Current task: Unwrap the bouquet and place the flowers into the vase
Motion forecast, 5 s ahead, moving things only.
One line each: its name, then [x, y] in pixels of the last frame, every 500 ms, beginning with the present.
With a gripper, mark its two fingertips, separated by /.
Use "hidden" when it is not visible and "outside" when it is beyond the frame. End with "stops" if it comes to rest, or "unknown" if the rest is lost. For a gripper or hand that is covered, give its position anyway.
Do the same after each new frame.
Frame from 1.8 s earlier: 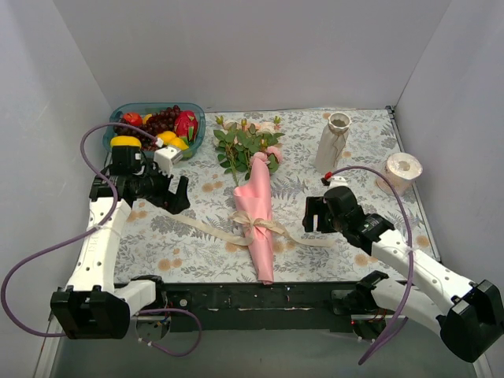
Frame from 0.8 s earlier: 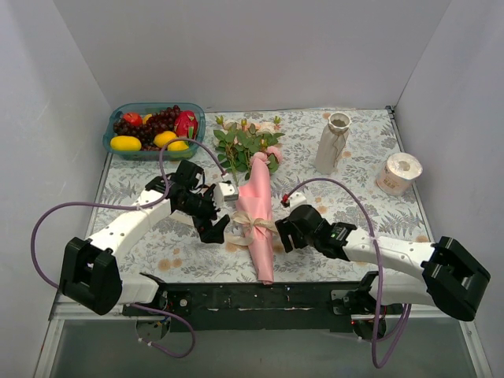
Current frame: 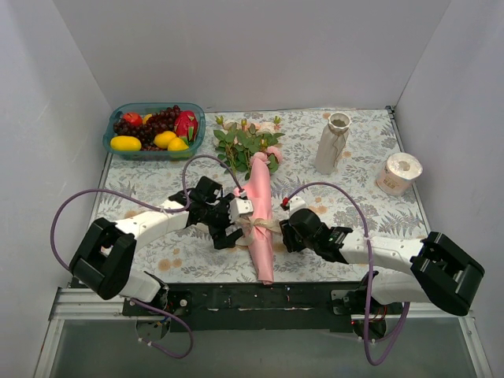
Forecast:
pink wrapping paper: [256, 214] [256, 214] [246, 214] [222, 211] [211, 205] [211, 205] [211, 204] [220, 204] [228, 206] [233, 209] [235, 210]
cream ribbon: [250, 228] [250, 228] [244, 224] [224, 221] [206, 220] [201, 219] [204, 218] [214, 214] [224, 211] [228, 212] [228, 216]
pink rose stem: [265, 183] [265, 183] [258, 183] [242, 181] [234, 178] [234, 178] [234, 178] [240, 177] [244, 178] stops
bunch of pale roses: [247, 161] [247, 161] [245, 160] [238, 156] [233, 153] [233, 153] [233, 153] [237, 153] stops
robot's left gripper: [230, 222]/[235, 246] [229, 220]/[232, 241] [225, 223]/[225, 224] [205, 198]/[206, 199] [203, 214]/[203, 215] [197, 212]/[197, 212] [198, 209]/[199, 210] [196, 194]/[196, 195] [194, 195]/[195, 196] [178, 177]/[179, 178] [155, 168]/[156, 169]
robot's right gripper: [284, 241]/[292, 236] [283, 240]/[290, 237] [286, 238]/[288, 237] [293, 225]/[295, 224] [240, 238]/[252, 226] [216, 239]/[226, 227] [232, 232]/[232, 232] [249, 222]/[249, 222] [292, 210]/[292, 210] [324, 208]/[324, 208] [354, 190]/[354, 190]

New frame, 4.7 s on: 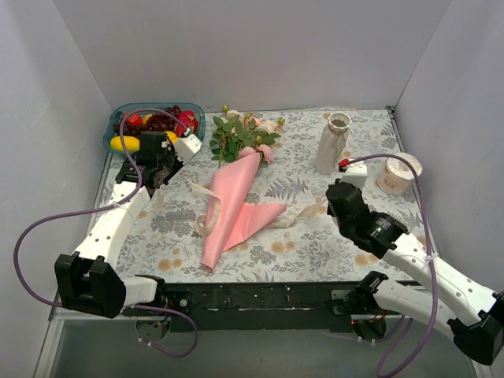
pink wrapping paper: [235, 210] [235, 210] [235, 210] [235, 210] [235, 210] [235, 210] [235, 210] [235, 208] [234, 204] [236, 201] [250, 199]
pink rose stem: [244, 178] [244, 178] [244, 178] [244, 178] [244, 178] [244, 178] [244, 178] [245, 177] [246, 174] [252, 171] [261, 170]
robot's left gripper: [166, 167]/[167, 168] [133, 170]/[135, 171] [133, 168]/[157, 186] [207, 178]/[224, 197] [207, 179]/[225, 196] [211, 165]/[222, 180] [219, 165]/[225, 178] [222, 170]/[223, 170] [227, 160]/[228, 160] [247, 145]/[248, 146] [236, 150]/[247, 166]
robot's right gripper: [336, 195]/[336, 195] [372, 183]/[372, 183] [369, 183]/[384, 186] [318, 191]/[342, 190] [285, 207]/[306, 203] [282, 202]/[303, 198] [283, 202]/[303, 197] [284, 202]/[302, 197] [285, 200]/[303, 195] [289, 196]/[306, 192] [291, 203]/[312, 199]

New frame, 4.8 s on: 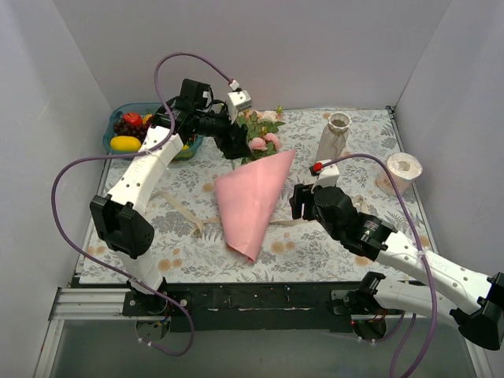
pink wrapping paper: [250, 199] [250, 199] [250, 199] [250, 200] [253, 202] [264, 209] [270, 209] [273, 209] [275, 209] [285, 216] [298, 224]
robot's left gripper: [243, 137]/[252, 154] [216, 149]/[226, 161] [221, 172]/[226, 181] [225, 180]/[226, 182] [228, 167]/[228, 167] [275, 173]/[276, 178] [268, 167]/[273, 172] [227, 193]/[238, 199] [246, 187]/[256, 195] [268, 185]/[278, 194] [277, 184]/[287, 194]
robot's right gripper: [290, 199]/[310, 195] [292, 204]/[313, 199] [292, 206]/[313, 201] [292, 206]/[312, 201] [295, 203]/[314, 199] [305, 201]/[326, 197] [312, 195]/[335, 192] [313, 195]/[336, 191] [313, 195]/[336, 191] [315, 195]/[338, 192] [322, 190]/[346, 187]

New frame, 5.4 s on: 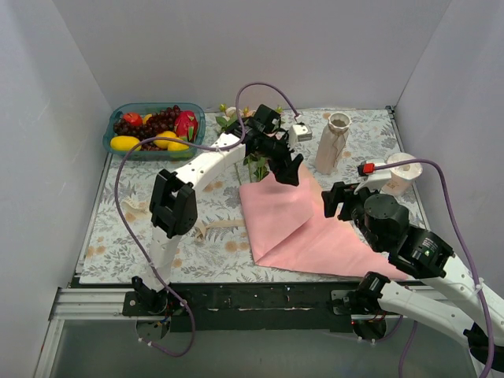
pink wrapping paper: [309, 230] [309, 230] [309, 229] [309, 227] [308, 225] [293, 220] [275, 220] stops
robot's left gripper: [291, 168]/[298, 184] [290, 179]/[294, 195] [292, 181]/[296, 192] [292, 188]/[292, 188] [277, 163]/[277, 164] [230, 186]/[231, 187] [190, 185]/[201, 207] [143, 122]/[170, 134] [237, 152]/[250, 165] [246, 172]/[258, 179] [252, 174]/[264, 182]
robot's right gripper: [322, 192]/[346, 188] [321, 195]/[345, 190] [321, 196]/[344, 191] [323, 195]/[346, 191] [321, 194]/[344, 191] [313, 195]/[336, 191] [293, 197]/[316, 191] [290, 190]/[311, 183] [293, 190]/[314, 183] [299, 193]/[321, 185] [301, 193]/[323, 186]

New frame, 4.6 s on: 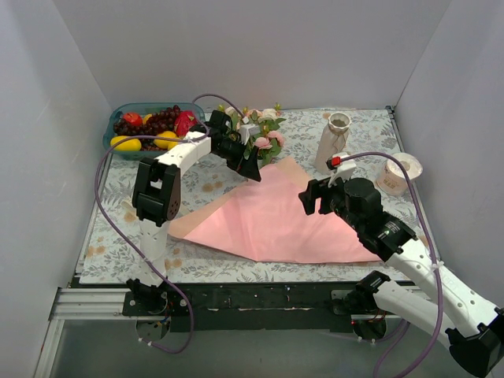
pink wrapping paper: [276, 220] [276, 220] [277, 220] [281, 220] [282, 222] [281, 226] [281, 233] [280, 241] [280, 247] [279, 253] [279, 256]
robot's left gripper: [249, 173]/[261, 180] [252, 174]/[263, 182] [259, 185]/[260, 185] [265, 166]/[265, 167] [275, 207]/[276, 208] [267, 255]/[263, 268] [265, 246]/[250, 281] [254, 176]/[264, 213] [200, 153]/[222, 164] [196, 172]/[218, 184] [196, 175]/[217, 187]
robot's right gripper: [300, 194]/[321, 186] [301, 193]/[323, 186] [302, 195]/[324, 188] [307, 187]/[329, 180] [320, 175]/[344, 168] [316, 175]/[340, 168] [308, 187]/[331, 180] [305, 224]/[325, 216] [282, 202]/[301, 196] [266, 181]/[280, 176] [265, 187]/[275, 183]

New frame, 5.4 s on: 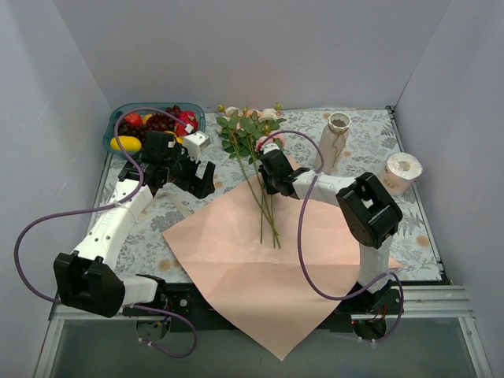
pink rose stem: [269, 176] [269, 170] [293, 122] [336, 70] [361, 41] [356, 53] [346, 81] stops
robot's right gripper: [269, 186]/[272, 185] [272, 181]/[272, 181] [284, 141]/[284, 141] [345, 64]/[345, 64] [359, 47]/[359, 47] [350, 64]/[350, 64] [338, 83]/[362, 81] [315, 97]/[340, 90] [257, 152]/[270, 146] [253, 156]/[265, 152] [256, 160]/[265, 158]

